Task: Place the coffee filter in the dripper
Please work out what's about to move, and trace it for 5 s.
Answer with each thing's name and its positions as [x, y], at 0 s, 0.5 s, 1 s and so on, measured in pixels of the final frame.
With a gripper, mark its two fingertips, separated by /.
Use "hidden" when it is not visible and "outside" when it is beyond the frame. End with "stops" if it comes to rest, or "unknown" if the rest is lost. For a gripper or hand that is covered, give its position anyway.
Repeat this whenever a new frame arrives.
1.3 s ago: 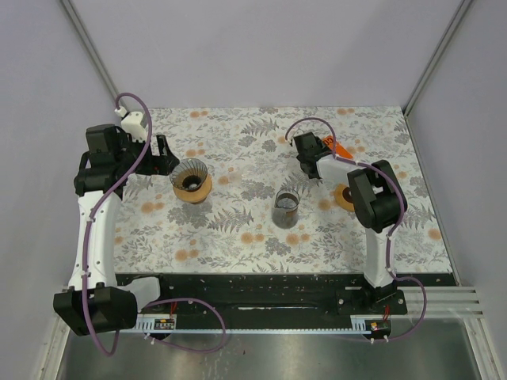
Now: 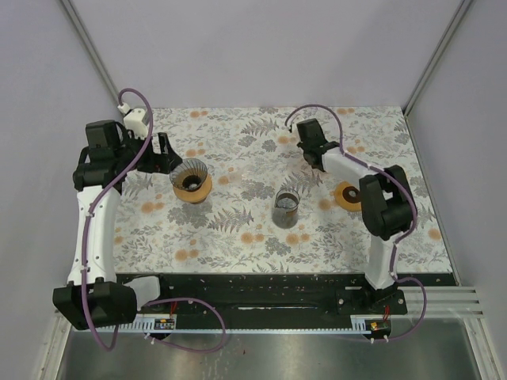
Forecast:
orange coffee filter pack: hidden hidden hidden [271, 145] [267, 151] [263, 157] [260, 164] [260, 169] [259, 173] stops
white paper coffee filter: hidden hidden hidden hidden hidden hidden [270, 168] [270, 173] [269, 177] stops
robot's left gripper: [159, 156]/[182, 159] [200, 130]/[222, 145] [229, 122]/[251, 139] [238, 119]/[257, 134] [240, 122]/[251, 130] [247, 130]/[247, 130] [247, 136]/[247, 136] [248, 146]/[248, 146] stops
robot's right gripper: [326, 149]/[326, 149] [316, 128]/[316, 128] [288, 137]/[288, 137] [280, 143]/[280, 143] [277, 146]/[277, 146] [275, 149]/[275, 149] [273, 151]/[282, 144] [274, 154]/[286, 146] [277, 166]/[288, 162] [276, 165]/[283, 162] [279, 166]/[279, 166]

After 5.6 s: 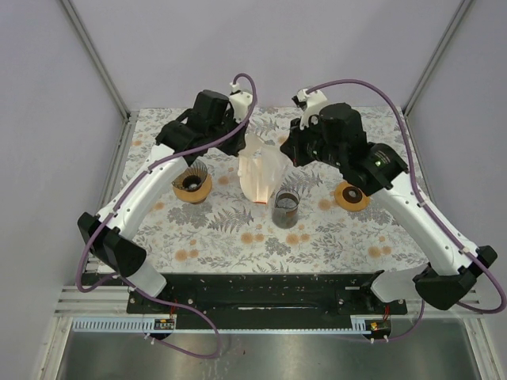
orange coffee filter pack: [257, 173] [246, 150] [210, 147] [173, 144] [142, 144] [145, 163] [148, 183] [146, 191] [142, 196] stops
white paper coffee filter: [273, 167] [285, 152] [285, 154] [285, 157] [285, 159] [285, 161] [284, 163] [280, 167] [273, 172] [269, 160] hidden
robot's left gripper: [245, 145]/[245, 145] [227, 121]/[227, 121] [176, 98]/[176, 98] [118, 105]/[118, 105] [110, 139]/[110, 139] [115, 162]/[115, 162] [116, 183]/[120, 180] [103, 198]/[120, 190] [91, 188]/[115, 181] [177, 123]/[206, 141] [242, 149]/[256, 174]
robot's right gripper: [282, 147]/[282, 147] [298, 137]/[298, 137] [301, 137]/[301, 137] [300, 140]/[300, 140] [294, 142]/[294, 142] [292, 144]/[292, 144] [293, 147]/[293, 147] [285, 152]/[285, 152] [280, 155]/[280, 155] [278, 144]/[278, 144] [276, 133]/[276, 133]

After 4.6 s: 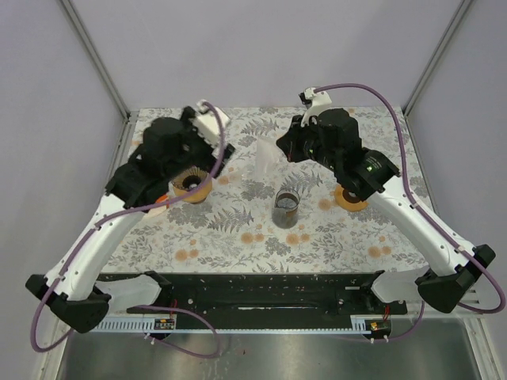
white paper coffee filter: [268, 156] hidden hidden hidden hidden [239, 138] [238, 133] [237, 121] [217, 150] [205, 166] [199, 168]
robot's left gripper: [204, 130]/[230, 153] [242, 148]/[255, 170] [245, 146]/[254, 157] [245, 141]/[254, 151] [250, 147]/[250, 147] [230, 145]/[230, 145] [230, 148]/[230, 148] [203, 147]/[224, 154] [156, 143]/[188, 146] [172, 155]/[201, 158] [176, 158]/[193, 160]
robot's right gripper: [278, 141]/[278, 141] [275, 133]/[275, 133] [278, 132]/[278, 132] [276, 135]/[276, 135] [270, 137]/[270, 137] [248, 146]/[265, 139] [238, 141]/[250, 137] [240, 122]/[240, 122] [212, 150]/[212, 150] [206, 162]/[206, 162] [203, 164]/[203, 164]

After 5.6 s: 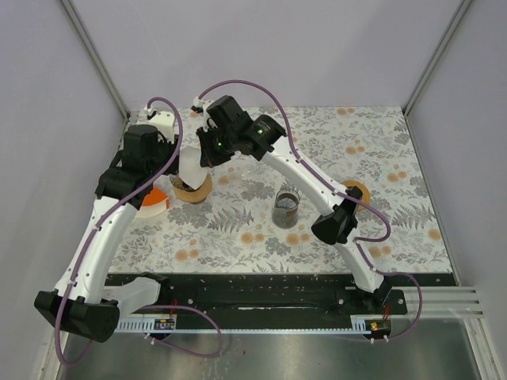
robot's left gripper: [164, 155]/[177, 157] [175, 161]/[175, 161] [172, 169]/[172, 169] [171, 173]/[171, 173] [171, 173]/[171, 173] [161, 167]/[179, 171] [183, 158]/[183, 158] [198, 173]/[198, 173] [199, 184]/[199, 184] [197, 178]/[200, 180] [193, 171]/[200, 175]
robot's right gripper: [202, 165]/[202, 165] [200, 167]/[200, 167] [198, 167]/[198, 167] [198, 170]/[200, 170] [198, 168]/[207, 165] [198, 164]/[211, 160] [228, 149]/[245, 145] [253, 150]/[271, 147] stops

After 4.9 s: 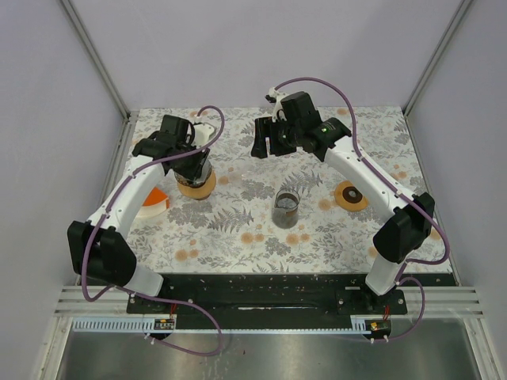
robot's left gripper: [194, 171]/[200, 175] [190, 168]/[200, 174] [192, 172]/[202, 177] [193, 171]/[202, 177] [193, 171]/[202, 176] [187, 163]/[201, 171] [181, 152]/[200, 161] [166, 156]/[178, 160] [175, 161]/[176, 162] [172, 161]/[180, 164] [166, 161]/[185, 168]
robot's right gripper: [252, 154]/[270, 150] [252, 154]/[269, 150] [220, 160]/[234, 156] [210, 164]/[221, 162] [209, 166]/[216, 165] [209, 165]/[215, 165] [206, 169]/[213, 169] [206, 169]/[213, 169] [206, 168]/[212, 167] [205, 168]/[212, 167] [202, 164]/[212, 163]

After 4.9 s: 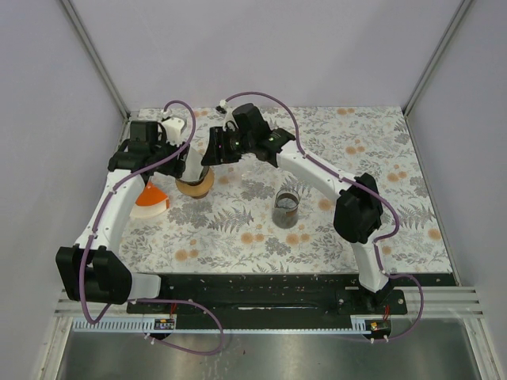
wooden ring with dark centre: hidden [352, 196] [352, 196] [352, 196] [351, 194] [349, 186] [346, 177] [338, 170] [299, 165] [260, 161] [247, 162]
robot's left gripper: [167, 161]/[184, 168] [162, 153]/[185, 162] [157, 148]/[183, 157] [164, 149]/[189, 160] [165, 157]/[190, 169] [169, 158]/[192, 169] [170, 158]/[193, 170] [184, 150]/[206, 164] [232, 144]/[251, 161] [244, 148]/[250, 151] [245, 154]/[246, 155]
robot's right gripper: [202, 164]/[212, 162] [205, 161]/[217, 158] [229, 149]/[244, 144] [322, 158]/[339, 159] [352, 186]/[363, 189] [354, 194]/[364, 197] [358, 196]/[358, 196] [343, 162]/[343, 162] [277, 154]/[277, 154] [264, 158]/[264, 158] [254, 167]/[276, 158]

